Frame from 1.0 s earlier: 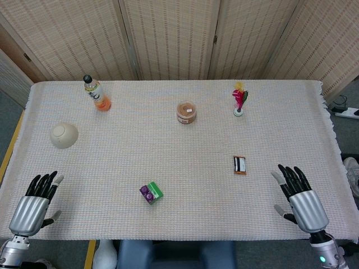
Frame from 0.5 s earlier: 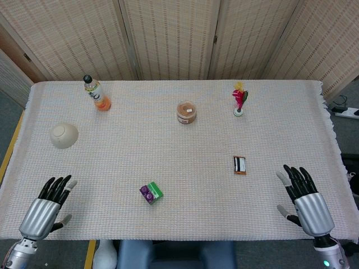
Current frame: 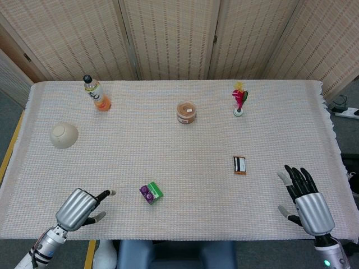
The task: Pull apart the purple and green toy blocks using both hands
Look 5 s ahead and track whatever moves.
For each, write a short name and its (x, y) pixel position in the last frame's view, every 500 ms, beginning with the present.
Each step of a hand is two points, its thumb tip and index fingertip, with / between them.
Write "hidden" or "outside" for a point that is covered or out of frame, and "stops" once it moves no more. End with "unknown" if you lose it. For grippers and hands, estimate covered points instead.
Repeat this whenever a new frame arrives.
purple toy block: (148, 194) (148, 194) (148, 194) (148, 194) (148, 194) (148, 193) (146, 190) (143, 192) (147, 193) (154, 194) (156, 194)
green toy block: (154, 192) (154, 192) (154, 192) (154, 192) (154, 191) (154, 191) (153, 188) (151, 188) (156, 191) (164, 192) (167, 192)
left robot hand: (105, 214)/(115, 193) (123, 208)/(133, 188) (139, 205)/(150, 188) (144, 204)/(155, 185) (145, 204)/(155, 186) (147, 204)/(156, 189) (145, 200)/(154, 187) (142, 202)/(150, 189) (147, 204)/(154, 192) (154, 206)/(160, 193) (156, 206)/(164, 192)
right robot hand: (279, 207)/(278, 173) (277, 206)/(276, 172) (278, 207)/(276, 172) (278, 207)/(276, 172) (278, 207)/(275, 172) (278, 207)/(275, 172) (277, 207)/(274, 171) (268, 207)/(264, 171) (229, 210)/(219, 170) (185, 200)/(169, 164) (176, 201)/(160, 166)

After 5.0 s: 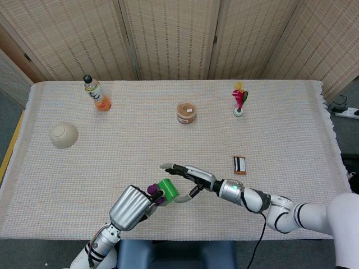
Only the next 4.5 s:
purple toy block: (156, 194) (156, 192) (155, 188) (151, 184) (143, 183) (138, 184) (141, 185) (149, 189) stops
green toy block: (167, 192) (165, 189) (166, 188) (173, 186) (192, 183) (221, 184) (226, 187) stops
left robot hand: (156, 206)/(164, 192) (156, 204)/(164, 192) (156, 200)/(163, 187) (153, 196)/(160, 183) (144, 193)/(151, 180) (137, 190)/(143, 178) (141, 191)/(145, 178) (141, 196)/(149, 168) (116, 193)/(126, 160) (58, 203)/(53, 169)
right robot hand: (176, 201)/(160, 166) (170, 199)/(161, 176) (171, 198)/(164, 175) (179, 195)/(171, 172) (199, 192)/(190, 171) (228, 191)/(218, 171) (234, 194)/(223, 174) (240, 197)/(221, 164) (248, 188)/(234, 154) (281, 199)/(278, 166)

